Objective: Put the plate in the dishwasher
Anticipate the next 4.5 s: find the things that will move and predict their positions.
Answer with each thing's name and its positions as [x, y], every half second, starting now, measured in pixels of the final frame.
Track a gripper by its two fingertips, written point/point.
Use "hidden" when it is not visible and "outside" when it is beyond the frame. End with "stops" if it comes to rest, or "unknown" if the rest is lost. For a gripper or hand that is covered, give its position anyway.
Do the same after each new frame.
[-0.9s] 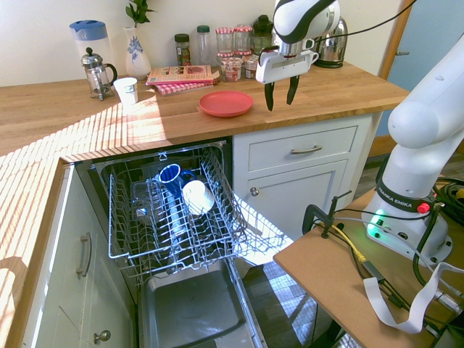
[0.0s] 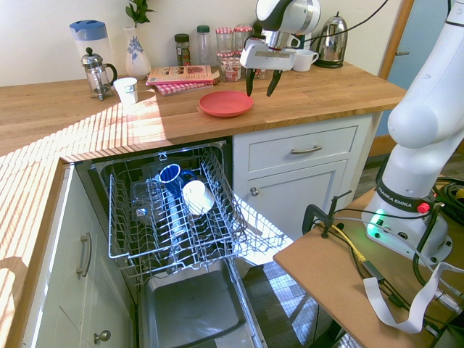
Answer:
pink plate: [226, 104] [226, 104] [225, 104] [221, 105] [214, 106] [192, 118] [168, 175] [165, 190] [156, 208] [154, 219]
robot gripper: [249, 96]/[268, 96] [244, 99]/[261, 99] [239, 102]/[253, 102] [240, 105]/[247, 104] [234, 101]/[238, 100] [211, 99]/[214, 97] [178, 147]/[181, 144] [165, 170]/[167, 167] [151, 192]/[153, 189] [149, 206]/[151, 197]

